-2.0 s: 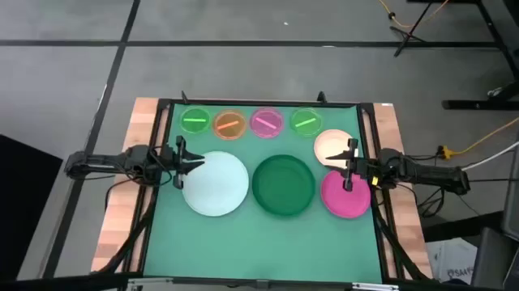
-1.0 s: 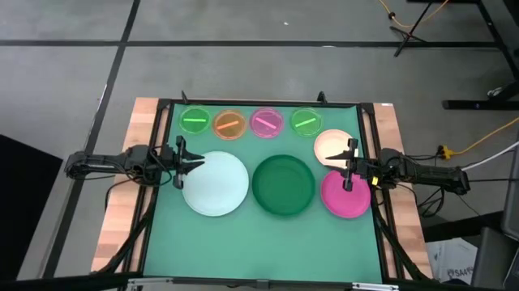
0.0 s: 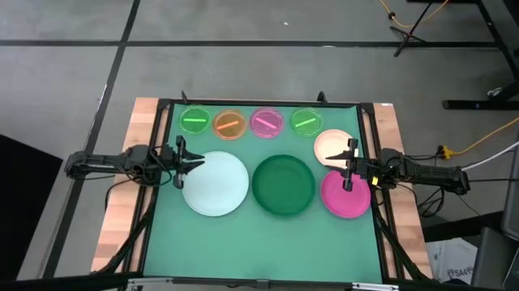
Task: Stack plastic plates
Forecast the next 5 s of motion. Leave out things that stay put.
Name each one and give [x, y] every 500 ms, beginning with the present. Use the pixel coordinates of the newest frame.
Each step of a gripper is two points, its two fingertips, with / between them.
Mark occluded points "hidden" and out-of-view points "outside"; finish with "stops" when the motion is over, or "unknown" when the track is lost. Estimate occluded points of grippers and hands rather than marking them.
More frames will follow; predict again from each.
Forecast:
robot's right gripper: [325, 165]/[326, 159] [327, 158]/[330, 147] [332, 149]/[337, 133] [310, 147]/[314, 132] [293, 156]/[294, 142] [289, 155]/[288, 142] [290, 159]/[288, 148] [293, 167]/[291, 158] [291, 163]/[291, 162] [288, 165]/[288, 164] [274, 161]/[274, 161]

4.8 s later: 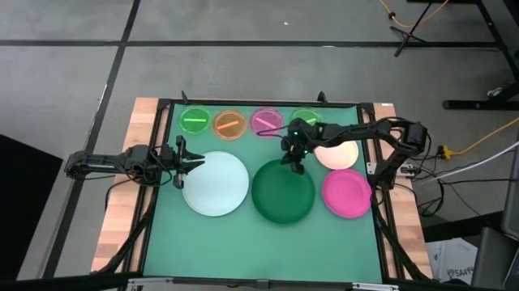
large dark green plate: [283, 192] [262, 188] [241, 178] [226, 173] [220, 174] [220, 175] [218, 177] [216, 180] stops
robot's left gripper: [204, 157]/[204, 161] [204, 157]/[204, 161] [204, 155]/[204, 158] [195, 133]/[197, 136] [195, 133]/[197, 136] [195, 133]/[197, 136] [195, 133]/[197, 136] [196, 134]/[198, 137] [199, 139]/[200, 142] stops
robot's right gripper: [280, 162]/[280, 162] [261, 155]/[261, 155] [241, 140]/[241, 140] [229, 141]/[229, 141] [223, 143]/[223, 143] [223, 145]/[224, 143] [223, 147]/[223, 143] [225, 150]/[225, 146] [248, 151]/[246, 146] [273, 166]/[272, 161] [299, 196]/[296, 191]

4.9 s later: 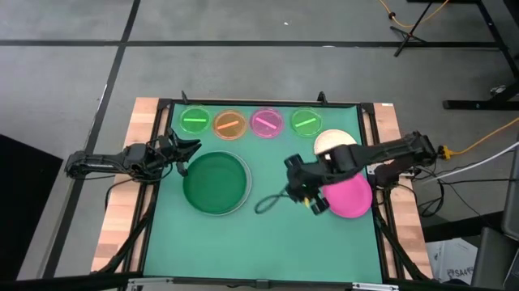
robot's right gripper: [294, 193]/[291, 188] [320, 187]/[317, 181] [335, 171]/[333, 166] [335, 167]/[334, 162] [328, 170]/[327, 166] [327, 161]/[326, 156] [326, 167]/[324, 163] [325, 176]/[322, 172] [325, 177]/[322, 174] stops

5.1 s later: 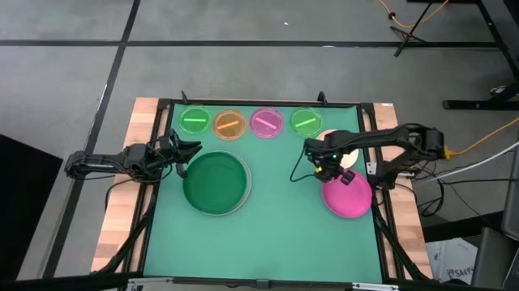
bright pink plate: [347, 193] [347, 194] [341, 195] [317, 193] [295, 183] [281, 171] [272, 162] [270, 158] stops
robot's left gripper: [201, 143]/[202, 146] [201, 143]/[202, 146] [200, 142]/[201, 145] [195, 141]/[194, 144] [201, 139]/[200, 143] [221, 139]/[222, 144] [254, 141]/[257, 148] [257, 142]/[261, 148] [253, 139]/[258, 145] [250, 140]/[255, 146] [252, 142]/[253, 143]
robot's right gripper: [329, 179]/[325, 176] [329, 181]/[326, 179] [326, 182]/[325, 182] [304, 174]/[304, 174] [281, 155]/[281, 155] [277, 144]/[277, 144] [276, 137]/[276, 137] [274, 135]/[274, 135] stops

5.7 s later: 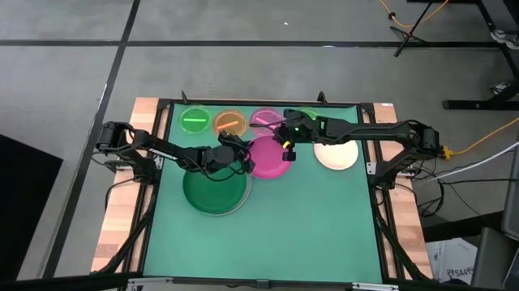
bright pink plate: [268, 157] [271, 155] [261, 170] [228, 180] [215, 182] stops
robot's left gripper: [254, 143]/[254, 143] [257, 138]/[258, 139] [254, 145]/[255, 146] [225, 158]/[225, 158] [212, 159]/[212, 160] stops
robot's right gripper: [274, 136]/[274, 132] [284, 137]/[284, 132] [296, 138]/[296, 134] [299, 141]/[298, 136] [298, 141]/[298, 136] [298, 141]/[298, 136] [299, 141]/[298, 136] [301, 143]/[301, 139] [303, 145]/[303, 140] [314, 143]/[313, 138] [324, 147]/[324, 143]

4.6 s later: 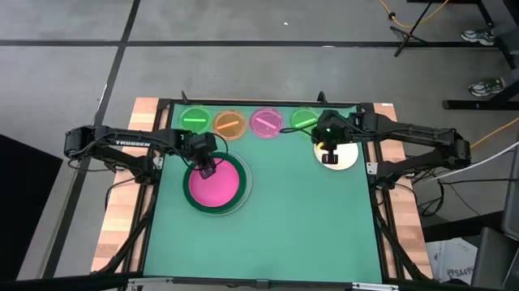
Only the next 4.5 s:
cream plate: [336, 150] [336, 150] [336, 150] [336, 150] [335, 149] [331, 146] [328, 145] [328, 143] [325, 139] [316, 135]
robot's left gripper: [210, 157]/[213, 162] [210, 157]/[213, 162] [210, 157]/[213, 162] [210, 157]/[213, 162] [211, 157]/[213, 162] [211, 157]/[213, 162] [216, 155]/[219, 160] [216, 155]/[219, 160] [216, 155]/[219, 160] [224, 151]/[227, 156]
robot's right gripper: [316, 141]/[316, 137] [325, 151]/[326, 147] [325, 162]/[326, 158] [321, 163]/[322, 159] [323, 165]/[323, 161] [323, 167]/[324, 163] [323, 165]/[323, 165] [324, 164]/[324, 164] [329, 159]/[329, 159] [317, 152]/[317, 152]

